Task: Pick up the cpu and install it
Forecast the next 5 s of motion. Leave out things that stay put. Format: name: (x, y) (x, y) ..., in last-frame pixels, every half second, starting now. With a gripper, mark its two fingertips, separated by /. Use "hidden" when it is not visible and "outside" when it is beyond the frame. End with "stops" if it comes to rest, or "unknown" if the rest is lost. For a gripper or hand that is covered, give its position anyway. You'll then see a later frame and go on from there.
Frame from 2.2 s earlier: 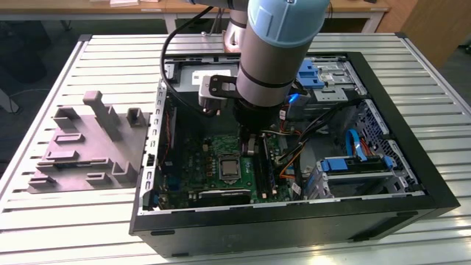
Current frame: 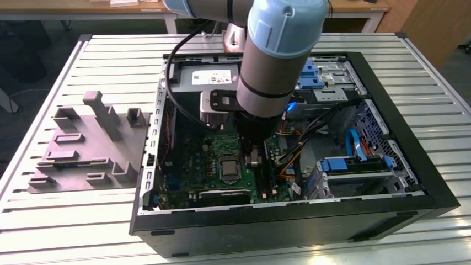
metal CPU socket lever: (240, 155) (240, 156) (240, 158) (240, 159) (241, 160) (241, 162) (241, 162) (241, 163) (241, 165) stops
gripper: (246, 162)/(246, 162) (246, 164)/(246, 164) (246, 166)/(246, 166) (246, 168)/(246, 168) (246, 169)/(246, 170) (246, 171)/(246, 171) stops

